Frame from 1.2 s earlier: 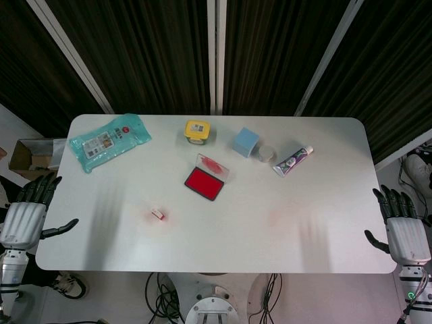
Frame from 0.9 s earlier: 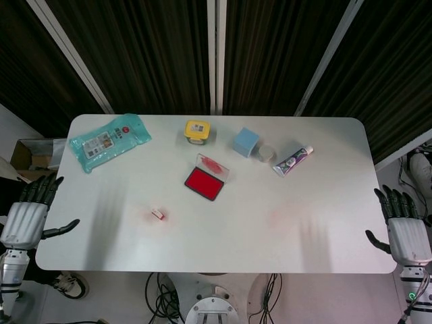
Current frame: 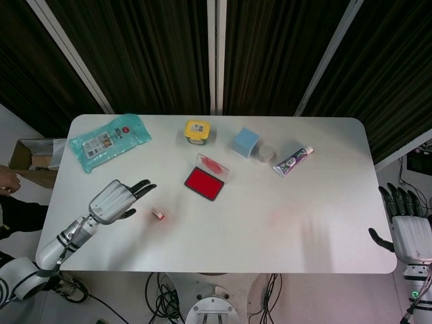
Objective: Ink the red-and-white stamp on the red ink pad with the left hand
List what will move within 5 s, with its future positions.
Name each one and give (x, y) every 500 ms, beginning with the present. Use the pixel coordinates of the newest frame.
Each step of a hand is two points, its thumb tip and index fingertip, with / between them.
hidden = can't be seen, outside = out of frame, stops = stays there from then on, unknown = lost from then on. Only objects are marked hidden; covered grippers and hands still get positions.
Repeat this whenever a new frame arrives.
red-and-white stamp: (158, 214) (158, 214) (158, 214) (158, 214) (158, 214) (158, 214) (158, 213) (178, 200) (201, 184) (205, 178) (206, 180)
left robot hand: (135, 211)/(156, 186) (144, 215)/(163, 195) (149, 219)/(165, 204) (155, 218)/(167, 206) (155, 218)/(165, 208) (156, 217)/(165, 208) (158, 217)/(164, 208) (177, 204)/(182, 195) (199, 189)/(204, 178) (205, 184)/(210, 173) (206, 185)/(211, 175)
right robot hand: (370, 229)/(379, 187) (371, 229)/(381, 187) (371, 228)/(382, 187) (371, 228)/(382, 187) (372, 229)/(381, 188) (371, 228)/(379, 188) (370, 228)/(379, 188) (373, 229)/(382, 189) (376, 229)/(386, 190) stops

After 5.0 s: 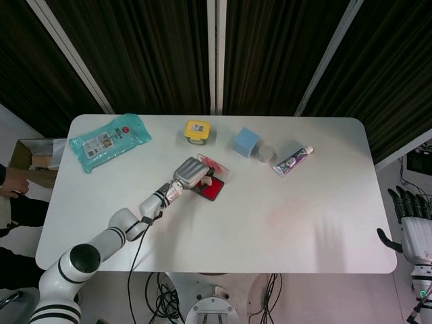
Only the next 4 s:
red-and-white stamp: (206, 180) (207, 179) (195, 177) (171, 189) (146, 209) stops
left robot hand: (206, 185)/(211, 175) (207, 184)/(212, 174) (194, 183)/(199, 172) (171, 194)/(175, 184) (146, 214)/(151, 204) (146, 215)/(151, 206) (143, 213)/(151, 202) (110, 204)/(115, 183) (76, 205)/(71, 175)

